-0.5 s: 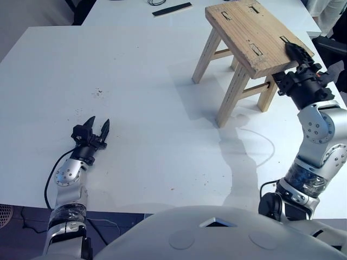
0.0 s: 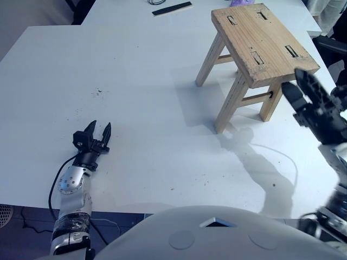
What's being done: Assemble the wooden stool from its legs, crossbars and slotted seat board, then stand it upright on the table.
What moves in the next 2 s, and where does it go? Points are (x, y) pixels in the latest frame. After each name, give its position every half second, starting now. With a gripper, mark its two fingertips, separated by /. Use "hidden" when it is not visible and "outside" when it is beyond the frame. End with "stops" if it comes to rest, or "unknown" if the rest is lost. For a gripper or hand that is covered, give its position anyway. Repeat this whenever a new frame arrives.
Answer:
wooden stool: (253, 61) (253, 61) (250, 60) (237, 57) (233, 55)
left gripper: (96, 120)/(110, 122) (104, 116)/(117, 118) (121, 103)/(135, 103) (127, 96)/(144, 96) (124, 94)/(141, 94)
right gripper: (296, 69)/(282, 83) (276, 121)/(264, 125) (300, 105)/(281, 108) (274, 90)/(253, 95) (277, 87)/(254, 92)

